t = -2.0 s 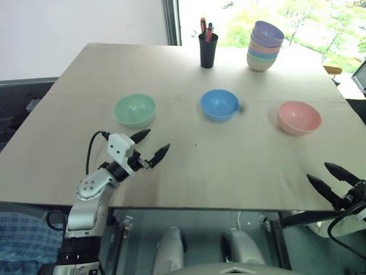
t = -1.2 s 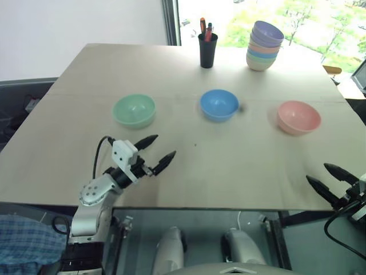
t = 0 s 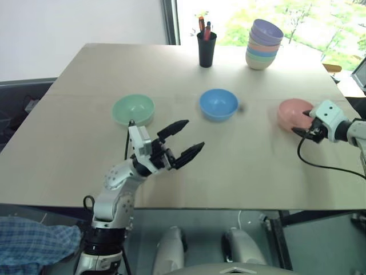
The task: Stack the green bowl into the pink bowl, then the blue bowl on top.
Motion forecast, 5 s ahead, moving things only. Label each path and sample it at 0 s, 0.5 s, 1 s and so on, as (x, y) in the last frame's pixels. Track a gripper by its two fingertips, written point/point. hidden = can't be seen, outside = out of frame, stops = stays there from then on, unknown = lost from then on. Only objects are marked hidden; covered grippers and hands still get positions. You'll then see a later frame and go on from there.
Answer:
pink bowl: (299, 116) (300, 115) (282, 113) (255, 121) (228, 134) (222, 136) stops
green bowl: (134, 111) (134, 111) (134, 111) (134, 111) (134, 111) (134, 111) (134, 111) (132, 110) (131, 108) (128, 108) (144, 105)
left gripper: (189, 120)/(205, 143) (191, 120)/(206, 142) (192, 121)/(208, 142) (190, 121)/(206, 143) (186, 122)/(202, 144) (179, 115)/(196, 135) (169, 104)/(187, 120) (154, 103)/(173, 117) (135, 112)/(154, 128) (134, 118)/(147, 127) (154, 119)/(159, 122)
right gripper: (302, 112)/(291, 129) (293, 123)/(283, 136) (277, 125)/(268, 132) (249, 133)/(245, 141) (220, 143)/(222, 154) (230, 130)/(229, 153) (257, 111)/(246, 141) (260, 104)/(247, 139) (260, 107)/(247, 141) stops

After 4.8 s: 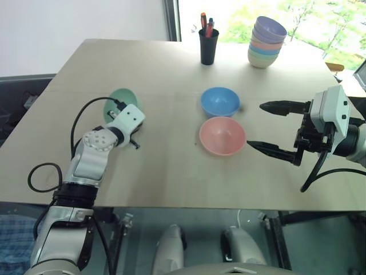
green bowl: (122, 108) (177, 102) (222, 106) (234, 125) (226, 135) (224, 135) (222, 134) (218, 133) stops
blue bowl: (220, 105) (222, 103) (223, 103) (223, 103) (223, 102) (220, 102) (218, 101) (214, 100) (213, 96) (214, 90) (211, 94)
left gripper: (137, 120)/(142, 122) (179, 118)/(183, 122) (215, 123)/(216, 130) (231, 123)/(229, 141) (219, 97)/(222, 129) (186, 101)/(198, 124) (158, 104)/(176, 121) (153, 107)/(172, 123) (154, 107)/(173, 124) (158, 105)/(176, 123) (164, 104)/(181, 123)
right gripper: (259, 106)/(246, 142) (258, 108)/(245, 143) (257, 109)/(245, 143) (258, 109)/(245, 143) (257, 105)/(245, 137) (244, 97)/(242, 121) (231, 93)/(237, 111) (220, 102)/(227, 115) (223, 106)/(226, 110) (230, 96)/(232, 100) (231, 89)/(233, 94)

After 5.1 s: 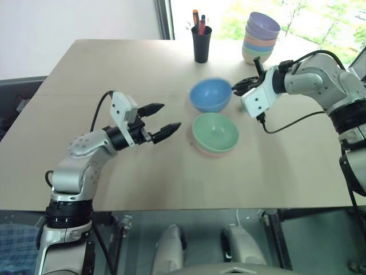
blue bowl: (210, 95) (214, 102) (214, 102) (214, 102) (214, 102) (214, 102) (217, 99) (220, 78) (224, 62) (234, 101) (222, 134)
left gripper: (165, 104)/(182, 123) (170, 102)/(185, 121) (169, 103)/(185, 121) (165, 102)/(181, 120) (158, 102)/(176, 120) (157, 103)/(175, 120) (157, 103)/(175, 121) (161, 103)/(178, 121) (166, 103)/(182, 121) (178, 100)/(192, 119) (180, 101)/(194, 121)
right gripper: (231, 88)/(233, 93) (237, 102)/(240, 107) (228, 100)/(235, 113) (221, 101)/(230, 119) (218, 106)/(228, 123) (218, 107)/(228, 122) (223, 113)/(227, 119) (226, 99)/(229, 102) (230, 88)/(233, 93) (242, 126)/(245, 130) (241, 133)/(249, 151)

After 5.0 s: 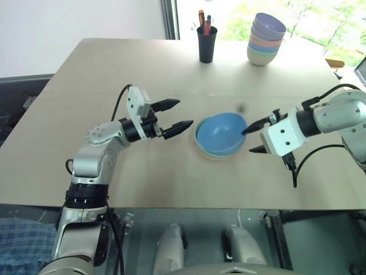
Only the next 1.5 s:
left gripper: (180, 101)/(194, 121) (175, 109)/(189, 128) (168, 121)/(184, 137) (168, 123)/(183, 140)
right gripper: (241, 133)/(249, 151) (262, 114)/(261, 136) (301, 131)/(287, 145) (311, 140)/(296, 154)

